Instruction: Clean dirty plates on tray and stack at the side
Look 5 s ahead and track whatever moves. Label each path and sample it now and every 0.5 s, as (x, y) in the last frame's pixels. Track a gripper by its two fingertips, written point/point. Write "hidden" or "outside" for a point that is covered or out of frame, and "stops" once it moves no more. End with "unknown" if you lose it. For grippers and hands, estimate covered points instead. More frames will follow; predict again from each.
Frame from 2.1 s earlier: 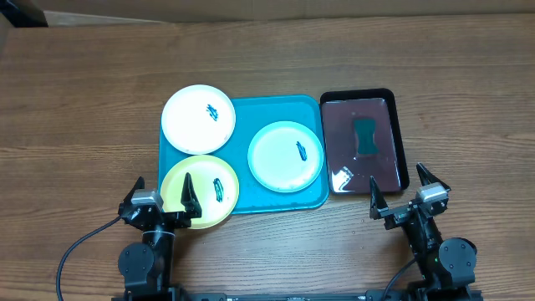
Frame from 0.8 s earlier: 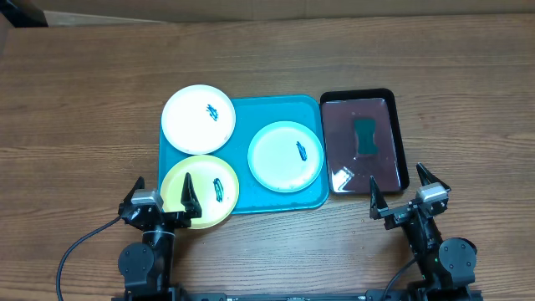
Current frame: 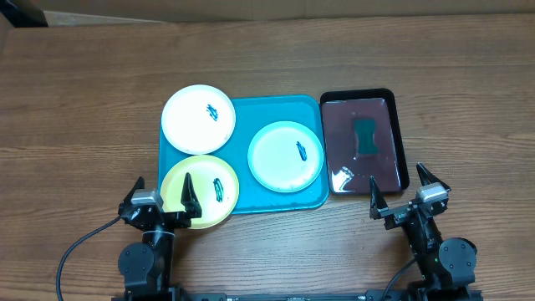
robot's left gripper: (144, 179)/(186, 174) (144, 178)/(186, 174) (149, 171)/(196, 177) (164, 137)/(206, 133) (207, 152)/(207, 152) (228, 153)/(244, 150) (245, 155)/(256, 153) (249, 159)/(258, 157) (248, 160)/(256, 159) (243, 160)/(251, 160) (245, 161)/(252, 160)

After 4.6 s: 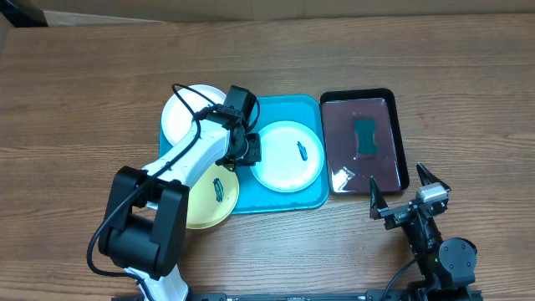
green sponge: (365, 136) (365, 136) (365, 136) (365, 136) (365, 136) (365, 136) (365, 136) hidden hidden hidden (369, 157)
robot's right gripper: (372, 179)/(416, 166) (372, 179)/(416, 166) (373, 177)/(417, 162) (394, 150)/(445, 141) (365, 131)/(408, 126) (359, 131)/(394, 131) (358, 147)/(391, 148) (352, 146)/(377, 146) (352, 153)/(373, 153) (365, 171)/(376, 171) (353, 158)/(379, 157)

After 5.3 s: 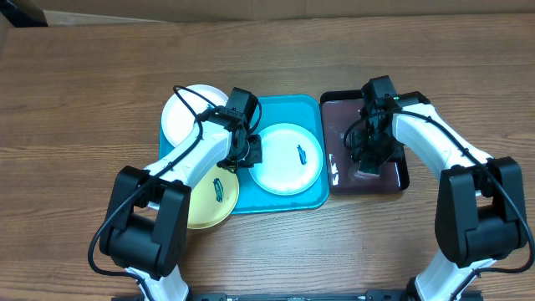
light blue plate: (285, 159) (285, 159) (285, 159) (285, 157) (277, 155) stops
green sponge: (369, 157) (369, 157) (370, 157) (371, 129) (369, 133) (363, 136) (363, 136) (362, 145) (361, 154) stops
robot's left gripper: (246, 162)/(249, 161) (246, 162)/(249, 161) (246, 162)/(249, 161) (248, 157)/(249, 157) (235, 157)/(238, 156) stops
robot's right gripper: (356, 159)/(380, 159) (360, 156)/(381, 159) (370, 161)/(371, 161) (371, 128)/(371, 128) (373, 132)/(373, 132) (360, 133)/(361, 133) (362, 132)/(362, 132) (360, 145)/(361, 145) (355, 157)/(363, 156) stops

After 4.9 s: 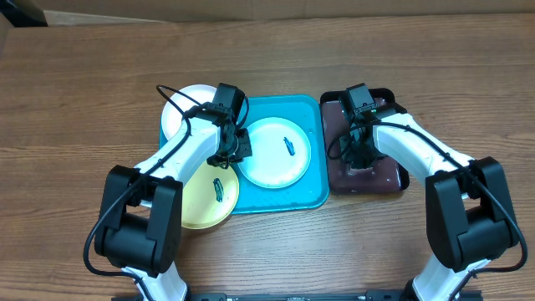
green sponge: (361, 155) (361, 155) (362, 155) (362, 155) (362, 155) (363, 149) (359, 136) (351, 121) (343, 106) hidden hidden
robot's right gripper: (352, 155)/(366, 153) (352, 155)/(366, 154) (352, 152)/(367, 150) (352, 152)/(367, 150) (351, 153)/(367, 151) (360, 158)/(361, 158) (361, 138)/(361, 138) (362, 138)/(363, 138) (363, 127)/(364, 127) (301, 112)/(301, 112) (298, 126)/(298, 126)

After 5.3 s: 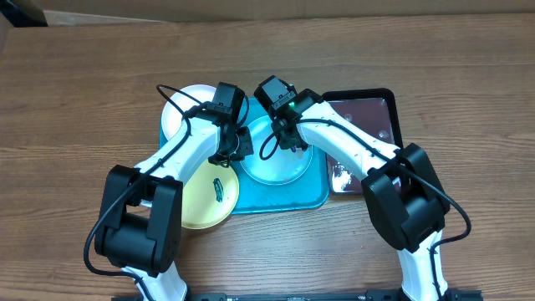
light blue plate: (276, 150) (276, 150) (274, 150) (274, 152) (276, 150) (277, 151) (278, 151) (278, 151) (278, 138) (278, 105) (312, 93)
green sponge: (295, 142) (295, 144) (295, 145) (281, 139) (327, 126) (366, 131) (377, 141) stops
robot's left gripper: (238, 155)/(239, 154) (238, 155)/(239, 154) (238, 155)/(238, 155) (237, 155)/(238, 154) (235, 155)/(242, 154) (234, 157)/(246, 154) (238, 158)/(251, 156) (238, 158)/(250, 156) (244, 156)/(244, 156) (232, 106)/(233, 106) (277, 88)/(278, 88)
robot's right gripper: (301, 133)/(301, 133) (299, 137)/(299, 137) (291, 142)/(291, 142) (269, 150)/(270, 150) (333, 122)/(333, 122) (374, 134)/(374, 134) (374, 139)/(377, 139) (365, 142)/(384, 145) (395, 110)/(431, 124) (416, 110)/(452, 126) (416, 110)/(452, 126)

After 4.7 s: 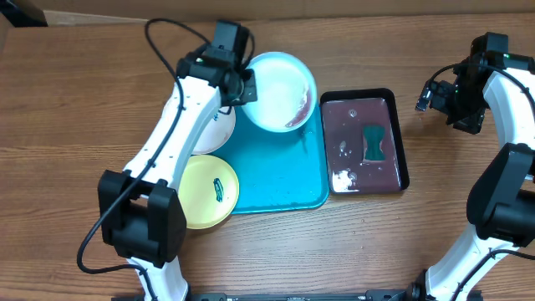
light blue plate: (278, 92) (336, 93) (366, 81) (374, 73) (377, 68) (373, 72) (358, 92) (323, 93) (167, 90) (77, 105) (98, 125)
robot's left gripper: (241, 93)/(241, 93) (299, 86)/(299, 86) (340, 71)/(340, 71) (363, 60)/(363, 60) (363, 60)/(363, 60) (361, 62)/(361, 62) (339, 76)/(339, 76) (297, 88)/(297, 88) (128, 100)/(128, 100) (48, 131)/(48, 131) (73, 149)/(73, 148)

